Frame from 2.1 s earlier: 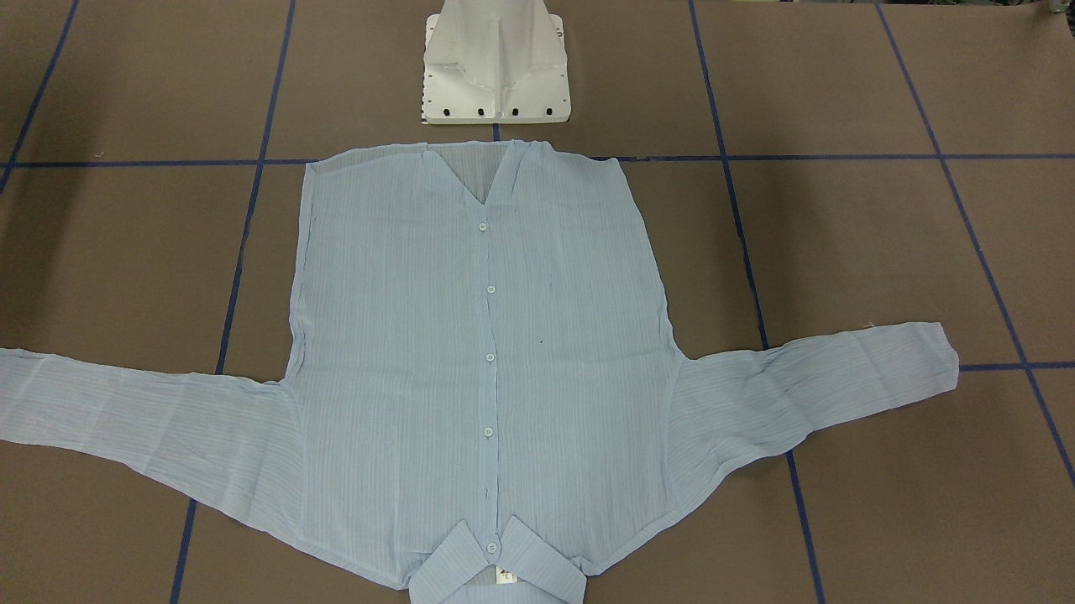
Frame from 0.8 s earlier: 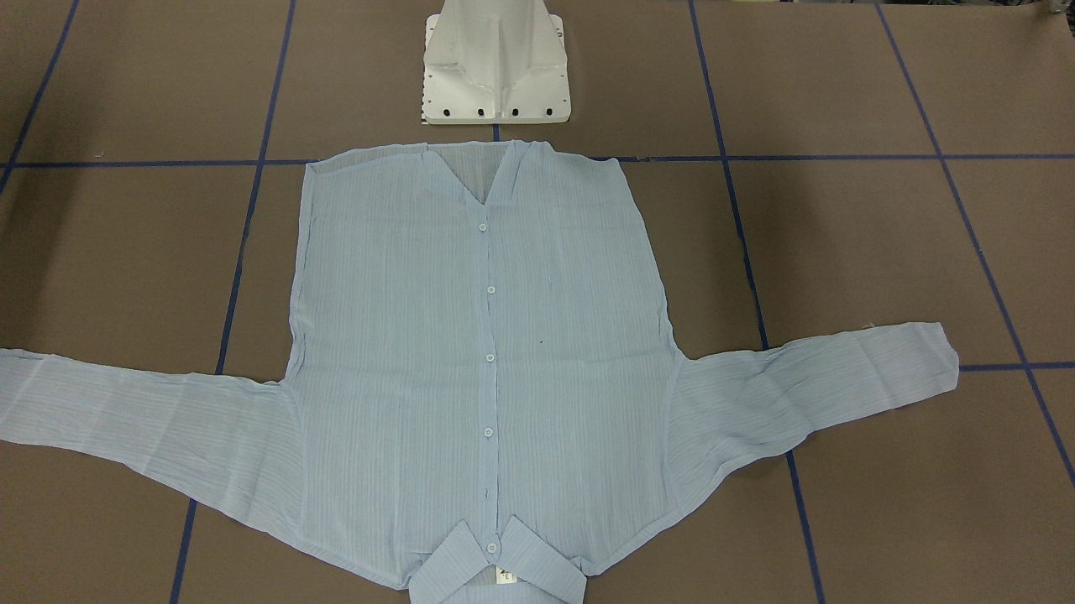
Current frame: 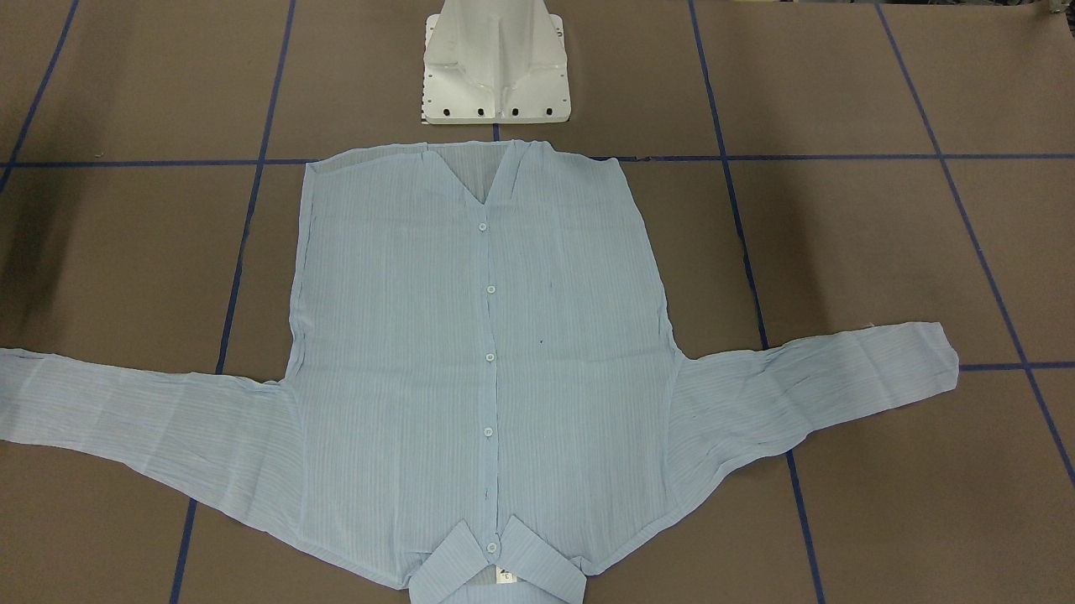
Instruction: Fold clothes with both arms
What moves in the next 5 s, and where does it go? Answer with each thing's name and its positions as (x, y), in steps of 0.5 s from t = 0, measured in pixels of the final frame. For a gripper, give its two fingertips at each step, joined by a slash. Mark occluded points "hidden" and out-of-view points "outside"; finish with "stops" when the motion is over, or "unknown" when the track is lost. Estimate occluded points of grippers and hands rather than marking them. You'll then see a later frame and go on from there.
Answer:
light blue button-up shirt: (480, 379) (480, 379) (480, 379) (480, 379) (480, 379) (495, 378) (522, 375) (529, 374) stops
robot's right gripper: outside (6, 357)/outside (6, 361)/outside (5, 368)/outside (14, 371)/(12, 371) (72, 359)/(71, 359) (287, 334)/(285, 335) (471, 318)/(469, 319) (533, 354)/(531, 354) (606, 350)/(603, 351) (653, 313)/(614, 328)

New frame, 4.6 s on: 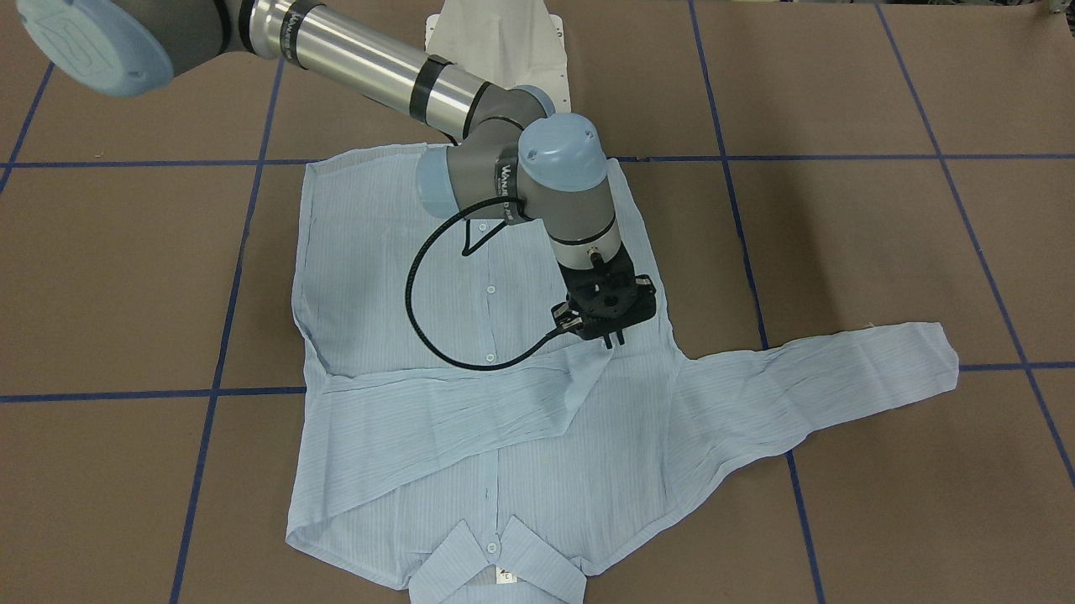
robot's left gripper: outside outside outside (1045, 346)/(986, 337) (992, 358)/(938, 348) (972, 362)/(927, 353) (964, 364)/(933, 358) (953, 362)/(929, 357) (942, 360)/(935, 359) (935, 358)/(934, 358) (912, 358)/(911, 358)
robot's right gripper: (619, 341)/(614, 343) (659, 307)/(609, 327) (640, 315)/(578, 335) (554, 333)/(484, 348) (474, 339)/(401, 356) (450, 336)/(377, 353) (449, 335)/(376, 353) (447, 337)/(373, 354) (441, 339)/(368, 356) (431, 341)/(359, 358) (398, 343)/(325, 361)

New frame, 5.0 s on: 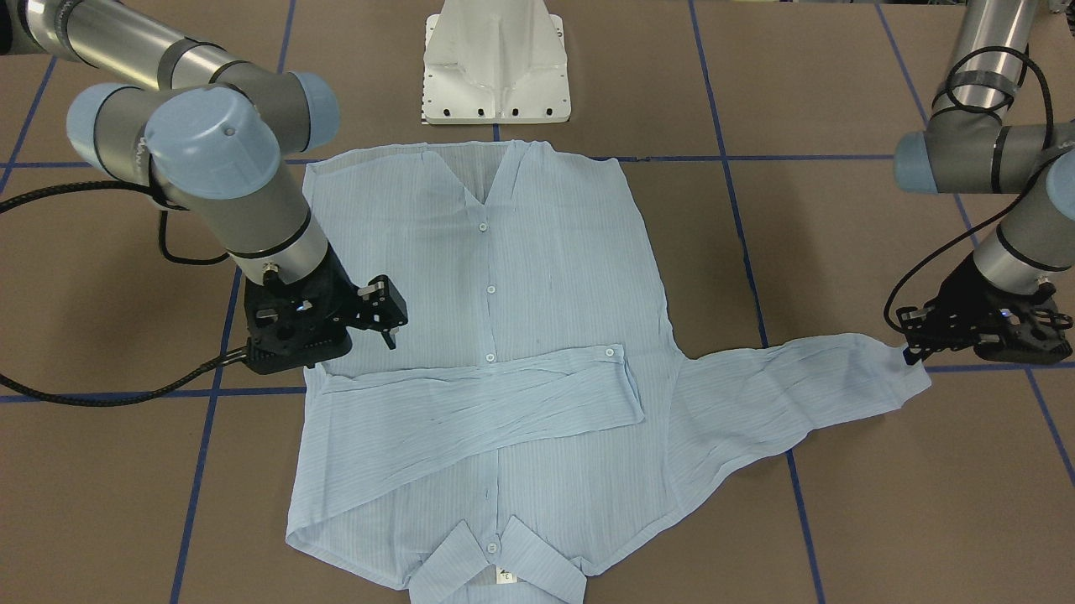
light blue button-up shirt: (534, 372) (519, 372) (505, 372) (490, 372) stops
robot's left gripper: (909, 359)/(908, 359) (808, 349)/(806, 349) (670, 319)/(669, 319) (572, 340)/(571, 341) (506, 346)/(505, 347) (440, 367)/(437, 367) (435, 364)/(398, 367) (480, 344)/(417, 349) (579, 279)/(517, 277) (653, 217)/(592, 209) (664, 199)/(603, 191)
robot's right gripper: (393, 344)/(319, 362) (273, 374)/(195, 395) (164, 391)/(79, 415) (144, 393)/(58, 416) (139, 397)/(54, 420) (134, 400)/(48, 422) (131, 400)/(46, 421) (161, 378)/(82, 395) (254, 284)/(189, 293) (318, 209)/(261, 215) (339, 175)/(289, 178)

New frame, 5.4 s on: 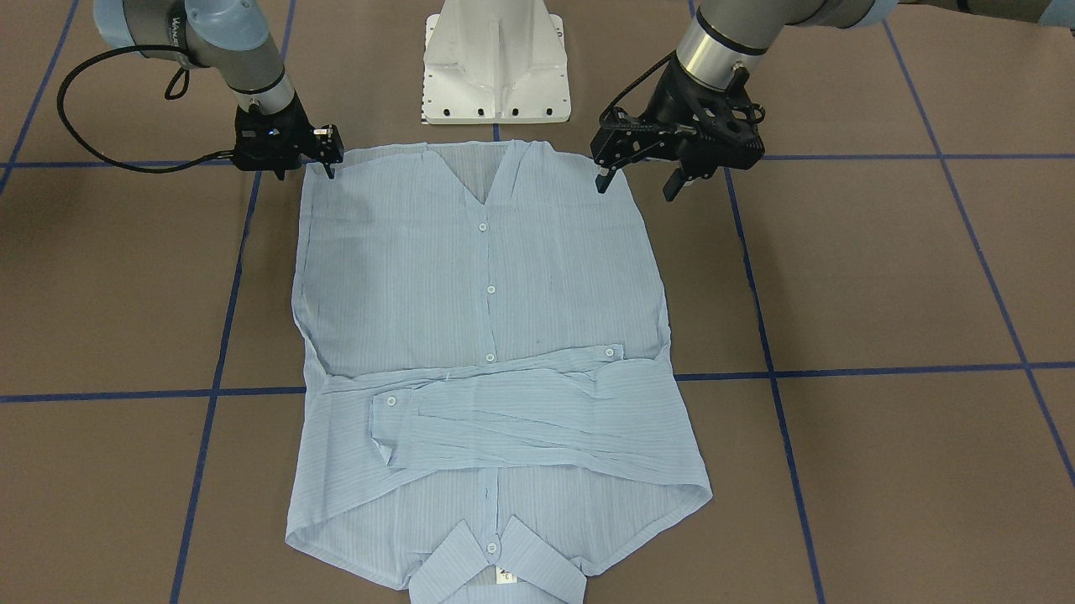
robot's left gripper: (663, 199)/(602, 190) (665, 200)/(603, 192) (665, 201)/(603, 193) (658, 196)/(599, 191) (631, 155)/(580, 158) (633, 163)/(586, 171) (634, 169)/(593, 177) (627, 166)/(592, 173) (620, 167)/(596, 172) (605, 168)/(604, 169) (603, 160)/(602, 160)
robot's right gripper: (332, 176)/(285, 178) (329, 175)/(292, 176) (317, 173)/(311, 173) (321, 166)/(320, 166) (327, 160)/(327, 160) (329, 160)/(329, 160) (328, 161)/(327, 161) (324, 162)/(324, 162) (322, 164)/(322, 164) (318, 166)/(318, 166) (314, 168)/(314, 168)

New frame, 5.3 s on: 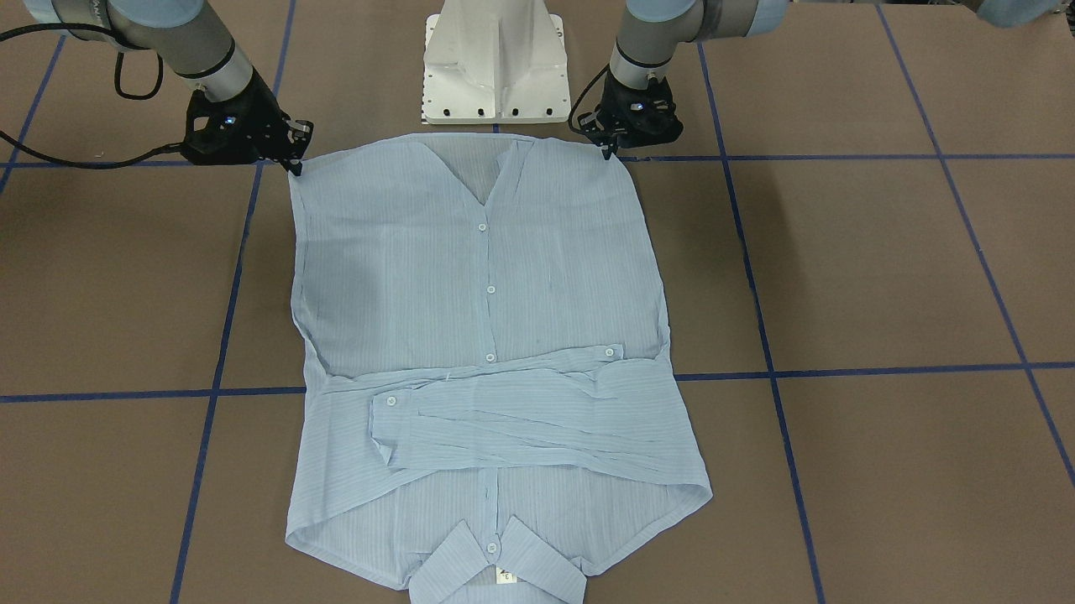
light blue button-up shirt: (487, 369) (487, 371) (488, 382) (489, 396) (491, 409) (492, 423) (493, 437) (494, 446) stops
robot's left gripper: (607, 157)/(606, 157) (612, 162)/(612, 162) (611, 160)/(610, 160) (620, 179)/(619, 179) (636, 240)/(635, 240) (702, 340)/(701, 340) (702, 392)/(701, 392) (682, 419)/(681, 419) (685, 428)/(671, 433) (712, 406)/(661, 424) (716, 390)/(660, 409)
robot's right gripper: (299, 173)/(299, 173) (284, 182)/(283, 182) (262, 193)/(261, 193) (262, 220)/(262, 220) (261, 279)/(261, 279) (252, 376)/(252, 376) (273, 430)/(272, 430) (265, 446)/(265, 446) (273, 453)/(271, 453) (300, 448)/(248, 441) (323, 384)/(266, 383)

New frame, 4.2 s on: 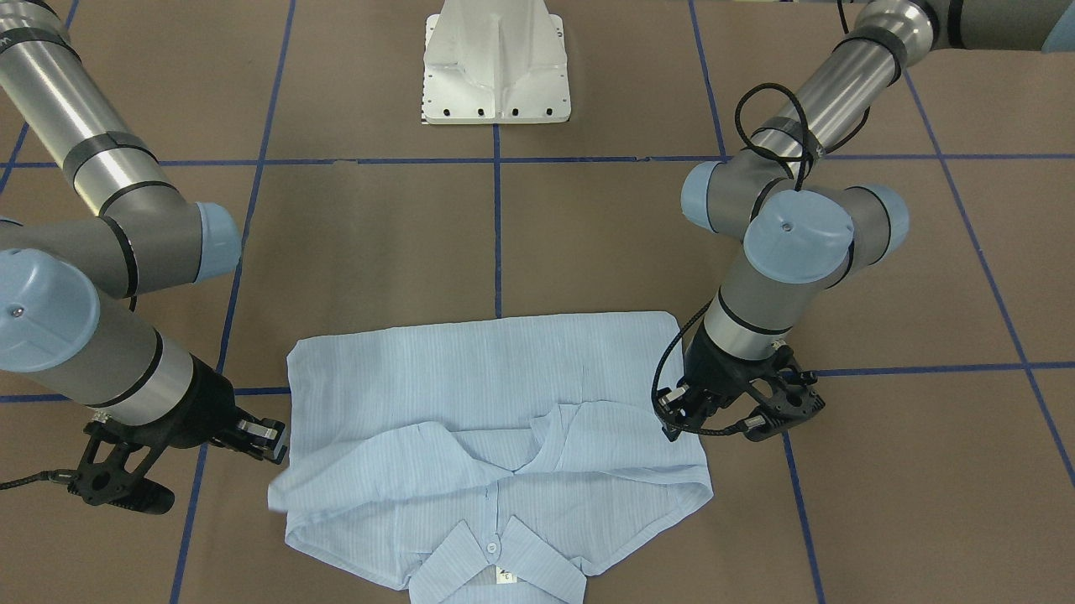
light blue button-up shirt: (494, 446) (494, 446) (494, 446) (494, 446) (490, 444) (450, 415) (410, 386) (382, 343) (364, 289) (345, 235) (341, 223)
robot's left gripper: (694, 424)/(667, 434) (715, 396)/(659, 415) (716, 390)/(660, 408) (717, 389)/(661, 408) (722, 384)/(666, 403) (720, 382)/(664, 400) (718, 372)/(661, 389) (715, 350)/(657, 366) (702, 326)/(646, 339) (645, 288)/(590, 295) (562, 253)/(509, 261)
robot's right gripper: (288, 458)/(262, 453) (310, 422)/(251, 418) (329, 375)/(272, 374) (323, 367)/(281, 367) (325, 359)/(290, 359) (304, 349)/(304, 349) (253, 286)/(252, 286) (239, 140)/(238, 140) (292, 31)/(290, 32) (346, 63)/(312, 83) (321, 116)/(273, 142)

